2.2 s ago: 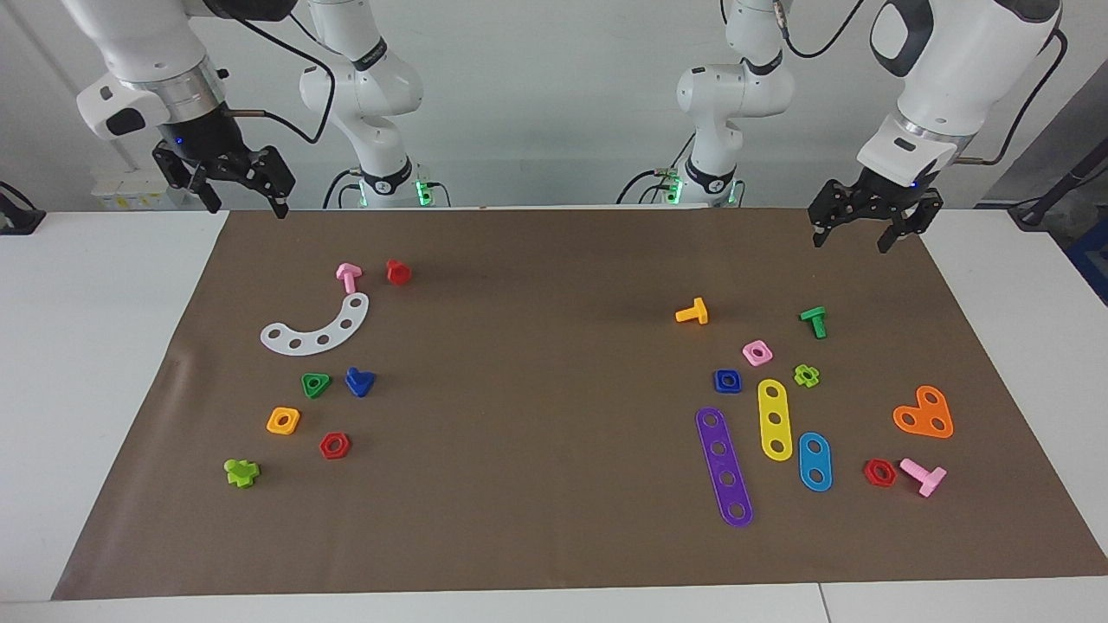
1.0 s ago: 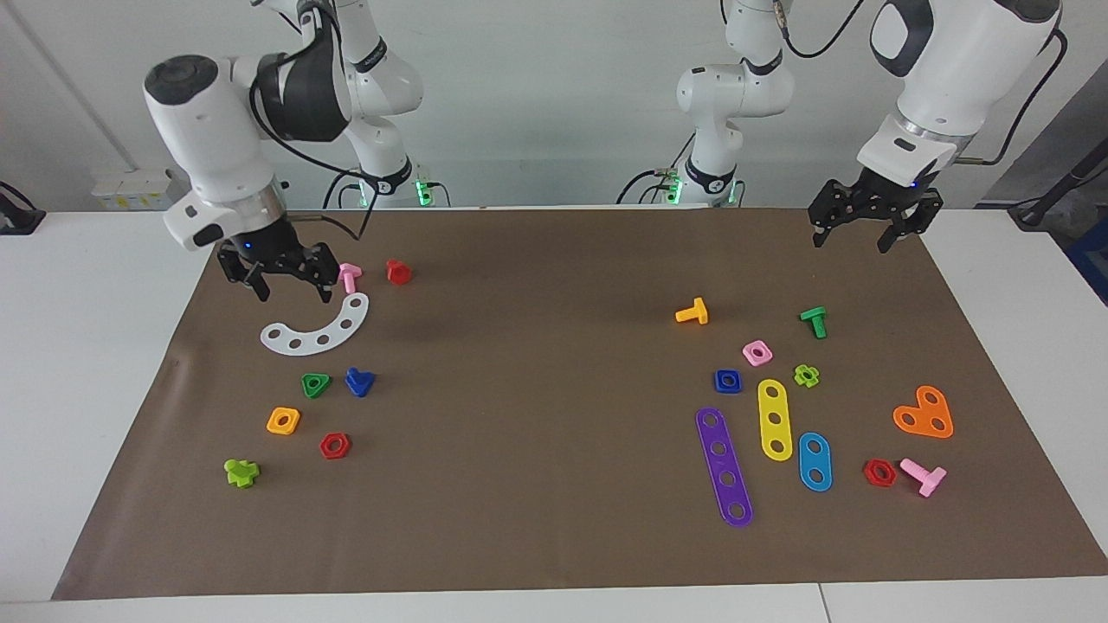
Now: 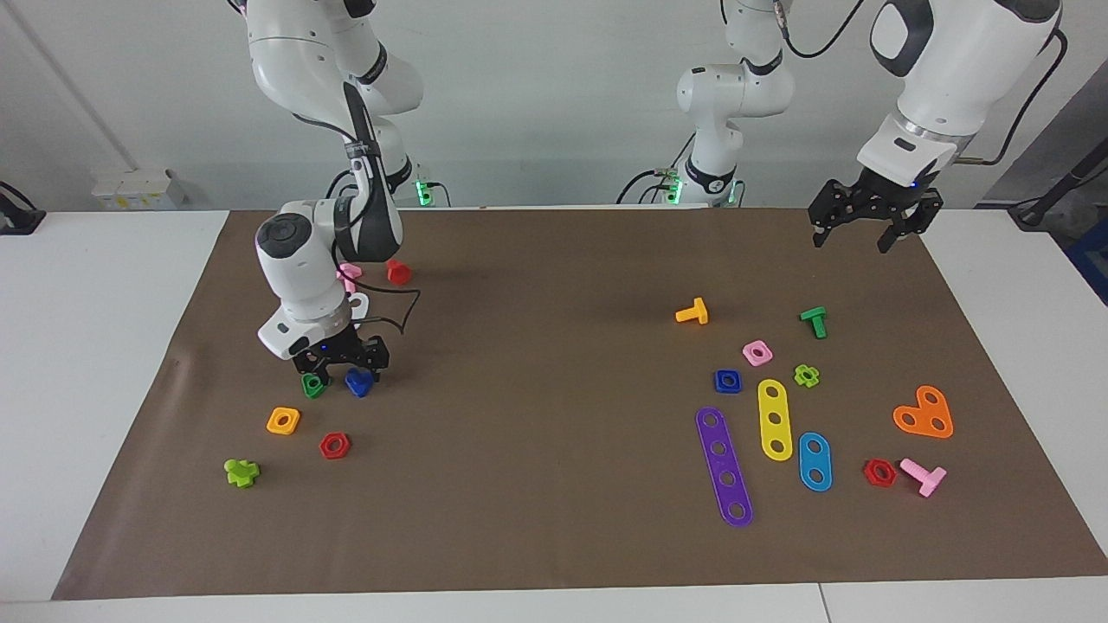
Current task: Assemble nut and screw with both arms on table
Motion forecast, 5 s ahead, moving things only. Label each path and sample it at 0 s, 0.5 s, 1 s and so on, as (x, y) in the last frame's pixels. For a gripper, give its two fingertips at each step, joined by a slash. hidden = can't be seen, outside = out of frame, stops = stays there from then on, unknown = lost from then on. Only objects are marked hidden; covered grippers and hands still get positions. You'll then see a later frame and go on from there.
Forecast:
blue screw with triangular head: (360, 382) (358, 382) (359, 382) (428, 378) (498, 374) (551, 371) stops
robot's left gripper: (822, 242)/(883, 246) (822, 242)/(883, 246) (822, 242)/(883, 246) (822, 242)/(883, 246) (822, 242)/(883, 246) (822, 242)/(883, 246) (822, 242)/(883, 246) (822, 242)/(883, 246) (821, 242)/(881, 246) (816, 242)/(877, 247) (809, 262)/(869, 267)
robot's right gripper: (327, 382)/(375, 379) (348, 385)/(360, 384) (345, 383)/(356, 382) (404, 353)/(415, 352) (529, 356)/(540, 355) (546, 375)/(556, 375) (533, 375)/(560, 375) (464, 349)/(517, 353) (335, 313)/(392, 321) (227, 228)/(289, 233) (217, 202)/(279, 206)

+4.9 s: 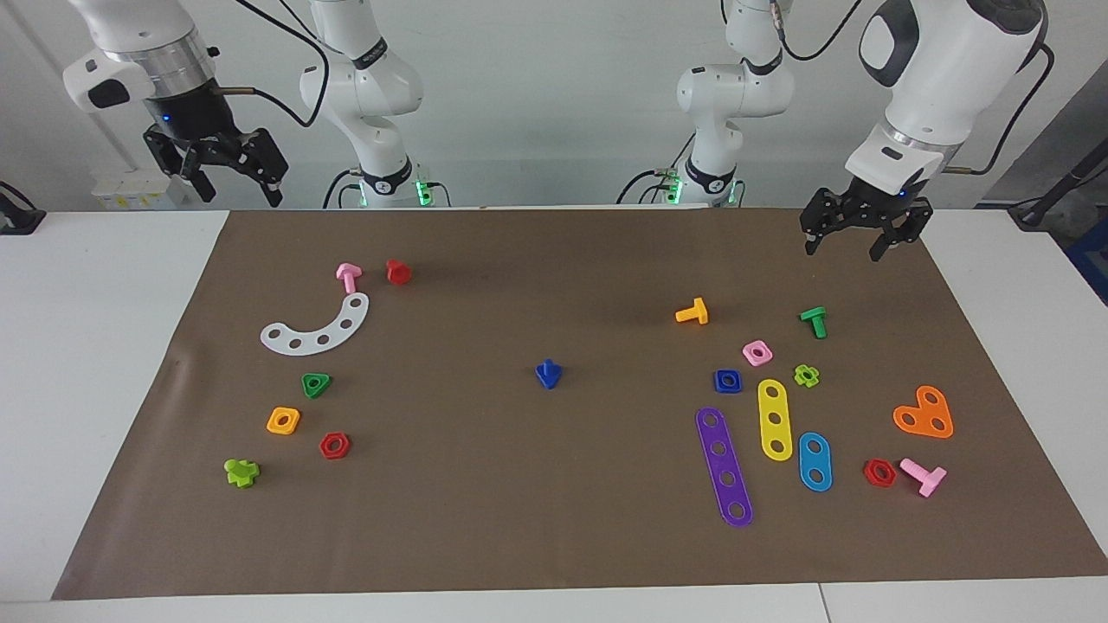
blue square nut: (727, 381) (727, 381) (727, 381) (727, 381) (727, 381) (712, 382) (642, 379) (586, 371) (569, 367) (557, 365) (549, 360)
robot's left gripper: (814, 250)/(874, 255) (772, 310)/(828, 315) (722, 361)/(772, 366) (704, 386)/(749, 391) (712, 387)/(741, 389) (709, 390)/(733, 392) (626, 386)/(651, 388) (566, 374)/(590, 376) (554, 373)/(578, 375) (544, 373)/(567, 375) (536, 367)/(559, 369)
robot's right gripper: (212, 198)/(275, 203) (219, 205)/(281, 210) (225, 215)/(287, 221) stops

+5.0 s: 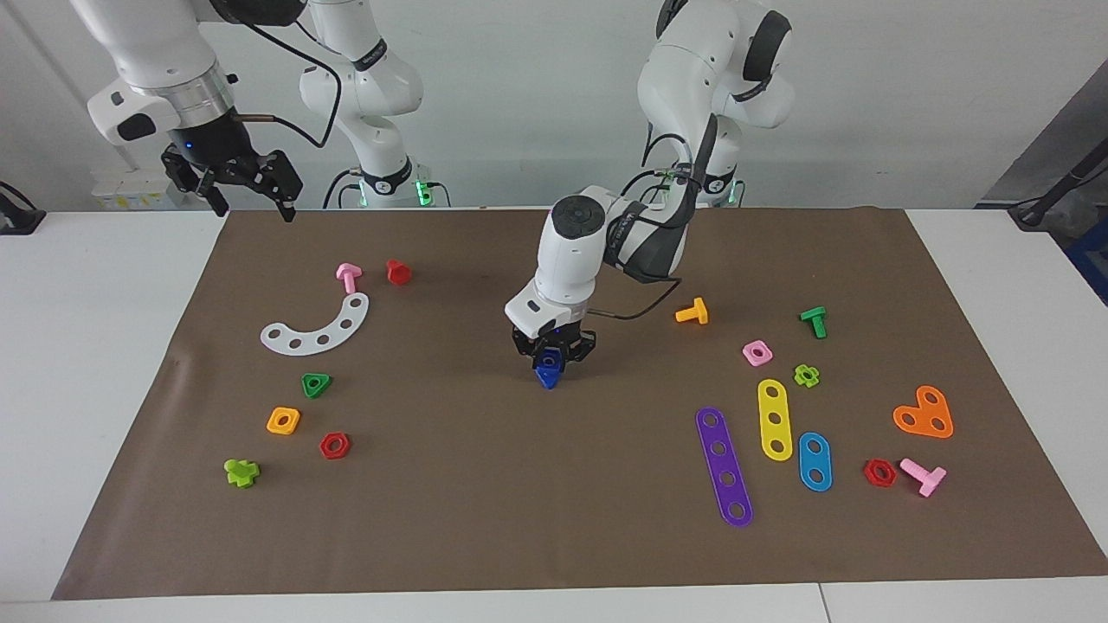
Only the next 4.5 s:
robot's left gripper: (536, 367)/(559, 369) (536, 370)/(560, 373) (533, 371)/(565, 375) (535, 370)/(583, 374) (619, 357)/(670, 360) (735, 323)/(788, 325) (821, 271)/(878, 274) (868, 223)/(930, 226) (860, 228)/(920, 231) (857, 230)/(917, 233)

